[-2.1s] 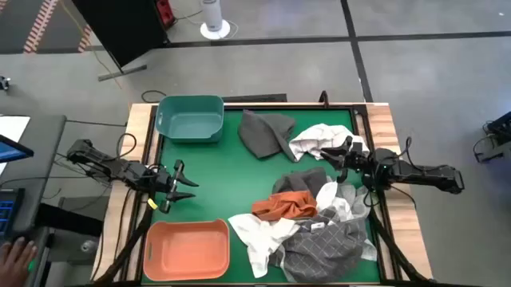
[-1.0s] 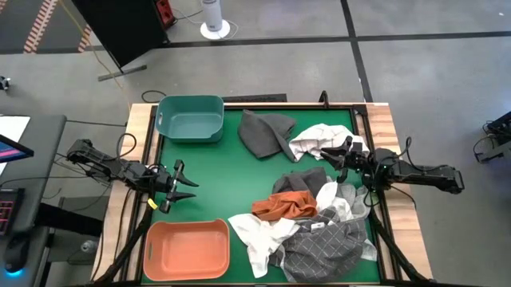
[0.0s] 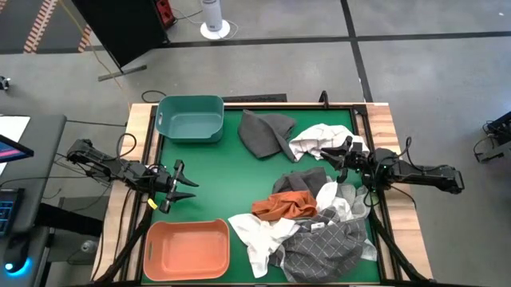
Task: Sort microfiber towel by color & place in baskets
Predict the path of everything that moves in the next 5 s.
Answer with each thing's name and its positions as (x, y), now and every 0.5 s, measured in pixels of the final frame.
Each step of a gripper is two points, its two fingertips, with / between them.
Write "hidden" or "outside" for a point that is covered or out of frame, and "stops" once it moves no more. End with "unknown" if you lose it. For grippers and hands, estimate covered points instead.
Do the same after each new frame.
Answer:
robot's left gripper: (199, 188)/(197, 196) (199, 188)/(197, 196) (200, 177)/(199, 185) (197, 160)/(198, 167) (186, 149)/(183, 152) (183, 146)/(179, 148) (163, 125)/(163, 130) (181, 117)/(184, 124) (222, 113)/(227, 117) (256, 116)/(259, 121) (262, 116)/(265, 125)
robot's right gripper: (320, 154)/(321, 150) (320, 154)/(321, 150) (326, 146)/(326, 143) (346, 128)/(344, 126) (347, 119)/(345, 118) (331, 116)/(330, 115) (327, 115)/(326, 115) (323, 122)/(323, 120) (336, 127)/(339, 124) (321, 138)/(325, 132) (307, 142)/(312, 134)

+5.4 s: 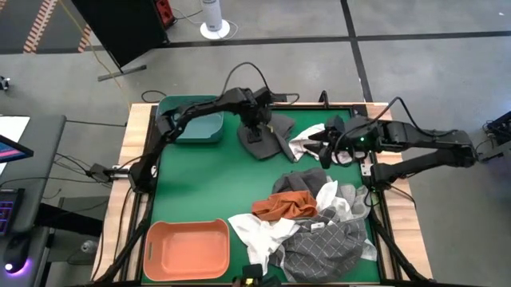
dark gray towel: (266, 134) (264, 136) (266, 118) (228, 94) (193, 107) (197, 117) (197, 121) (193, 124) (195, 124) (201, 126) (201, 127)
robot's left gripper: (257, 126)/(258, 136) (255, 135)/(256, 135) (262, 112)/(262, 112) (207, 77)/(207, 77) (187, 90)/(187, 90) (191, 109)/(191, 109) (189, 125)/(189, 125) (187, 127)/(187, 127) (194, 130)/(198, 132) (197, 117)/(207, 124) (202, 112)/(207, 123)
robot's right gripper: (303, 146)/(308, 138) (303, 148)/(307, 139) (306, 145)/(310, 137) (303, 132)/(308, 124) (292, 131)/(297, 123) (290, 132)/(295, 124) (289, 134)/(295, 127) (289, 137)/(294, 130) (289, 138)/(294, 130) (290, 133)/(295, 126) (290, 131)/(295, 123)

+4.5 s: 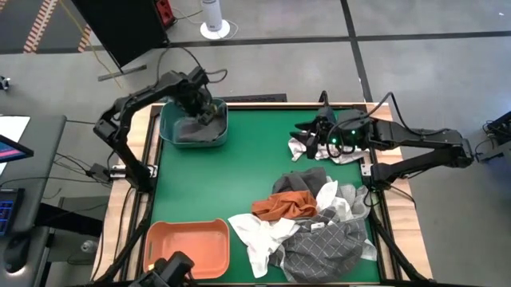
robot's left gripper: (197, 117)/(207, 124) (202, 112)/(207, 123) (203, 134)/(206, 146) (203, 131)/(206, 140) (202, 126)/(202, 126) (196, 131)/(196, 131) (197, 133)/(198, 135) (194, 118)/(203, 126) (194, 109)/(204, 118) (208, 105)/(218, 115) (216, 118)/(225, 129)
robot's right gripper: (290, 133)/(295, 126) (290, 131)/(295, 123) (290, 131)/(295, 124) (290, 132)/(295, 124) (290, 132)/(295, 124) (290, 133)/(295, 126) (290, 133)/(295, 126) (290, 133)/(295, 126) (293, 125)/(299, 119) (301, 127)/(309, 120) (299, 133)/(305, 126)

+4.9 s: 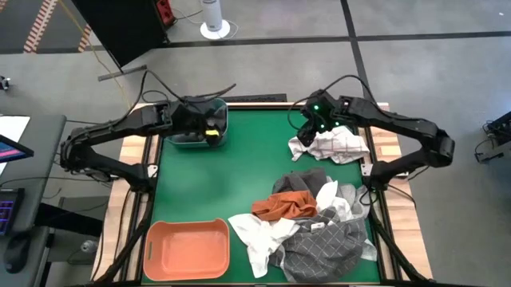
white checked towel: (327, 143) (327, 143) (329, 143) (326, 141) (304, 130) (275, 115) (276, 114) (270, 110) (262, 111) (270, 107) (263, 102)
robot's left gripper: (216, 114)/(225, 125) (217, 122)/(226, 133) (216, 123)/(225, 134) (215, 126)/(224, 137) (215, 126)/(224, 138) (229, 134)/(236, 147) (239, 131)/(244, 144) (245, 124)/(251, 136) (261, 104)/(268, 114) (274, 96)/(278, 103) (271, 93)/(271, 93)
robot's right gripper: (297, 133)/(304, 126) (304, 134)/(312, 127) (312, 150)/(318, 142) (318, 152)/(321, 148) (310, 140)/(310, 139) (282, 104)/(282, 104) (273, 99)/(274, 98) (271, 96)/(272, 95) (263, 98)/(263, 98) (259, 107)/(260, 106) (274, 108)/(279, 100)

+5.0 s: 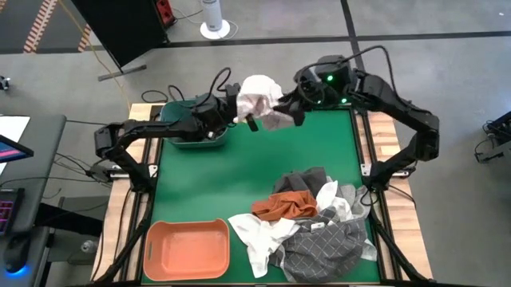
white checked towel: (263, 102) (228, 96) (206, 115) (208, 121) (209, 117) (191, 142) (174, 145) (204, 165) (210, 186) (208, 206) (208, 216)
robot's left gripper: (271, 93)/(271, 93) (234, 85)/(234, 85) (200, 106)/(200, 106) (203, 108)/(203, 108) (189, 115)/(189, 115) (154, 106)/(154, 106) (135, 120)/(135, 120) (204, 146)/(204, 147) (205, 195)/(205, 195) (186, 217)/(186, 217) (180, 236)/(180, 236)
robot's right gripper: (274, 108)/(279, 100) (296, 99)/(305, 91) (288, 102)/(297, 94) (286, 106)/(294, 96) (289, 98)/(298, 89) (283, 109)/(290, 98) (281, 110)/(289, 101) (281, 111)/(289, 102) (285, 117)/(291, 106) stops

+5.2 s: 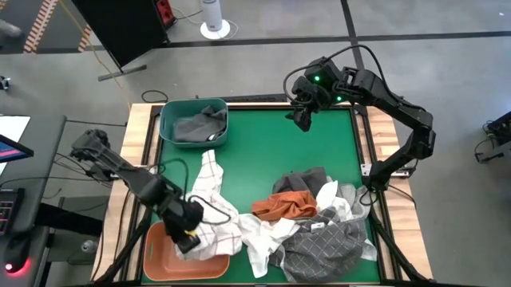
white checked towel: (209, 217) (209, 218) (208, 221) (207, 223) (206, 224) (206, 224) (206, 224) (208, 225) (208, 228) (207, 235) (205, 241)
robot's left gripper: (183, 246)/(183, 246) (187, 245)/(190, 250) (180, 242)/(190, 254) (184, 195)/(198, 199) (198, 186)/(211, 192) (197, 197)/(211, 200) (206, 201)/(215, 203) (216, 184)/(216, 184) (198, 207)/(198, 207) (186, 254)/(186, 254) (188, 256)/(188, 256)
robot's right gripper: (285, 118)/(291, 105) (284, 120)/(289, 108) (283, 125)/(287, 111) (281, 123)/(285, 110) (286, 123)/(290, 109) (292, 117)/(297, 104) (292, 117)/(296, 103) (292, 118)/(297, 104) (293, 117)/(297, 103) (294, 112)/(299, 99) (294, 113)/(299, 99)

